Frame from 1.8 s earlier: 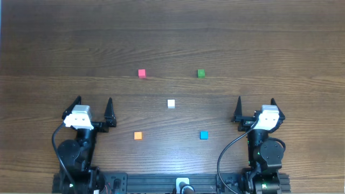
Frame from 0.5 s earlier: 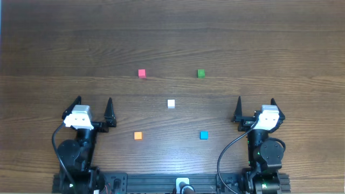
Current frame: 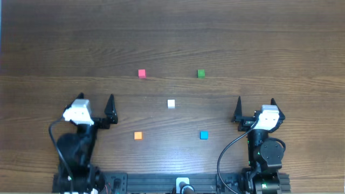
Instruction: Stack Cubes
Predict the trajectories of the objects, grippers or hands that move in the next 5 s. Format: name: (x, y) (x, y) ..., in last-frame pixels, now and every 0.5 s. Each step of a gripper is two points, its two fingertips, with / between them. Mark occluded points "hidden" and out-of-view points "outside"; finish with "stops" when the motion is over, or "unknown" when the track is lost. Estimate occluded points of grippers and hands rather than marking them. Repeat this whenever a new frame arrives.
robot's left gripper: (85, 94)/(112, 95) (107, 51)/(133, 48) (131, 56)/(154, 52) (131, 73)/(151, 69) (137, 76)/(152, 74) (141, 75)/(148, 74) (143, 73)/(148, 72) (171, 95)/(177, 95) (170, 98)/(175, 97) (170, 99)/(175, 98) (169, 102)/(174, 101)

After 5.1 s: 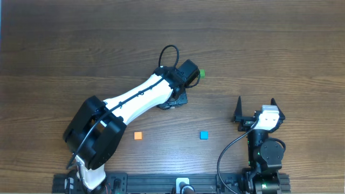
robot's left gripper: (169, 102)/(174, 101) (169, 102)/(175, 102) (168, 103)/(176, 102) (161, 102)/(185, 98) (144, 97)/(173, 92) (128, 127)/(154, 123) (130, 133)/(153, 131) (133, 133)/(154, 131) (135, 138)/(154, 137) (137, 139)/(150, 138) (136, 139)/(146, 138)

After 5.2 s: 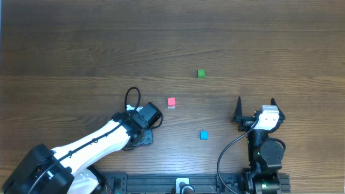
robot's left gripper: (136, 139)/(145, 137) (138, 138)/(143, 138) (147, 121)/(152, 121) (168, 94)/(174, 94) (169, 98)/(175, 97) stops

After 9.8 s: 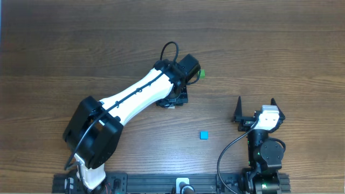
robot's left gripper: (170, 103)/(175, 103) (169, 103)/(176, 103) (163, 101)/(187, 98) (130, 33)/(160, 24) (68, 80)/(95, 74) (78, 93)/(109, 97) (82, 96)/(112, 100) stops
robot's right gripper: (241, 98)/(271, 99) (241, 98)/(271, 99) (241, 98)/(271, 99) (241, 98)/(271, 99) (241, 98)/(271, 99) (241, 98)/(271, 99) (241, 98)/(271, 99) (241, 98)/(271, 99) (241, 98)/(271, 99) (244, 93)/(276, 95) (255, 82)/(294, 81)

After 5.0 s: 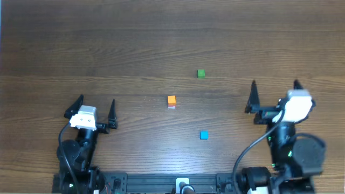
robot's right gripper: (255, 82)/(294, 81) (219, 45)/(252, 38) (193, 59)/(219, 58) (187, 64)/(211, 63) (188, 72)/(211, 72) (193, 72)/(215, 72) (192, 71)/(211, 71) (192, 72)/(209, 71) (195, 74)/(206, 73) (196, 74)/(205, 73) (198, 74)/(203, 74)

